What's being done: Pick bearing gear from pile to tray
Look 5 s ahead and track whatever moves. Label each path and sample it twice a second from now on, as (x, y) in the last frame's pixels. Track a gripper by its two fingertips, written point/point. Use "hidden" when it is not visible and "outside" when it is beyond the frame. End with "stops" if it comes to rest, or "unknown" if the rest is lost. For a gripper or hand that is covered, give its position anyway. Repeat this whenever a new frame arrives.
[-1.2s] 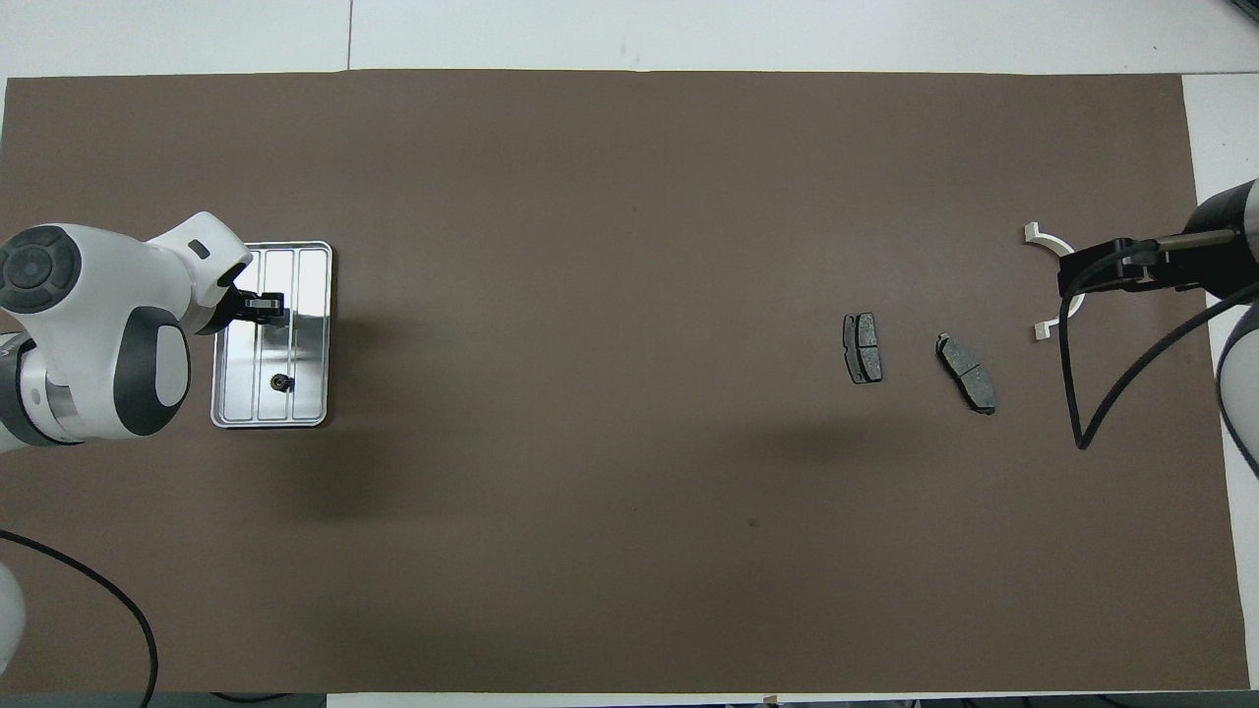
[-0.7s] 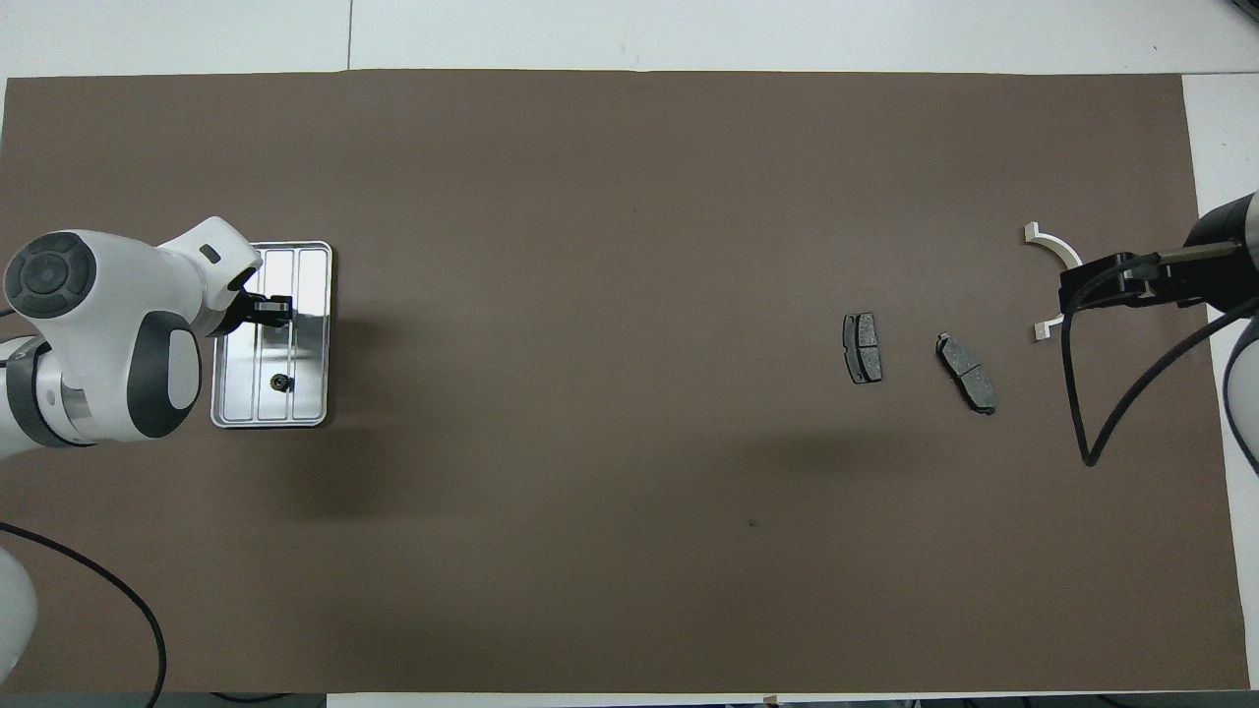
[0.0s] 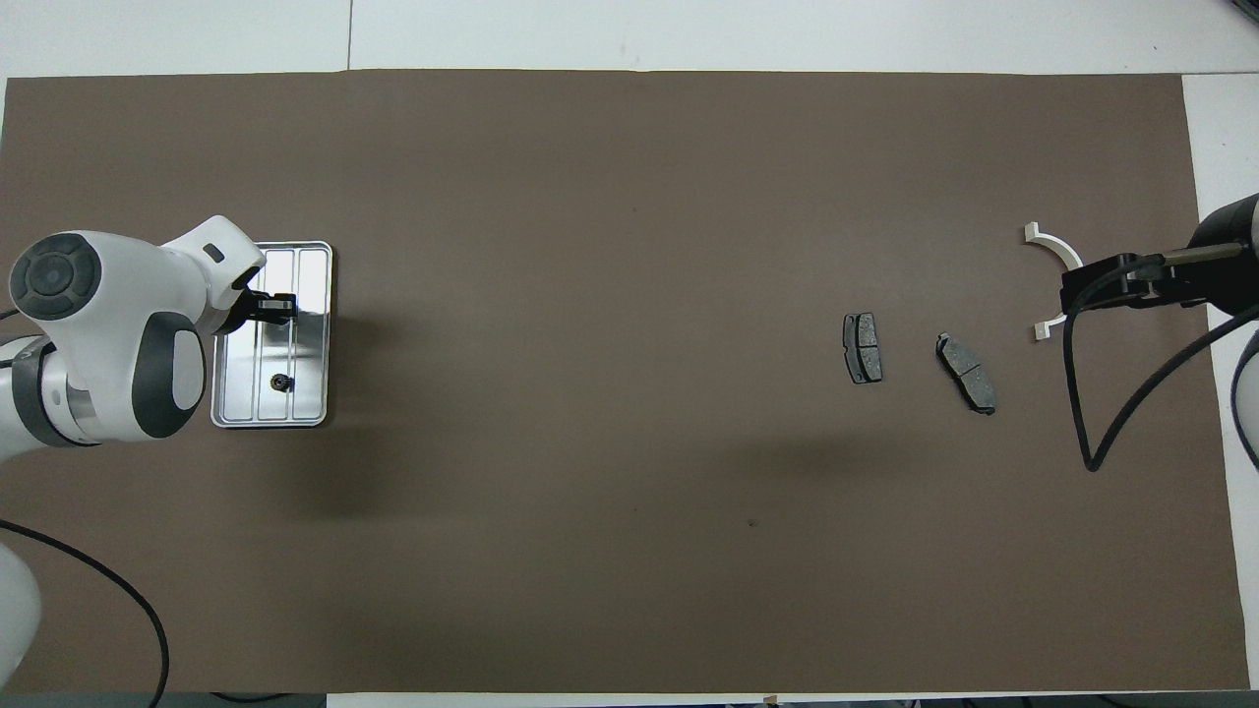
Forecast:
robot's left gripper: (282, 307)/(257, 307) (301, 308)/(245, 307) (291, 282)/(232, 283) (225, 238)/(148, 257) (173, 303)/(75, 323) (140, 298)/(34, 316) (93, 277)/outside (74, 304)/outside (93, 306)/outside (105, 306)/outside (107, 309)/outside
robot's right gripper: (1182, 294)/(1071, 301) (1183, 293)/(1071, 301) (1188, 293)/(1076, 299) (1188, 293)/(1076, 299) (1193, 293)/(1081, 299) (1202, 293)/(1089, 298) (1212, 294)/(1098, 297) (1209, 294)/(1096, 298) stops

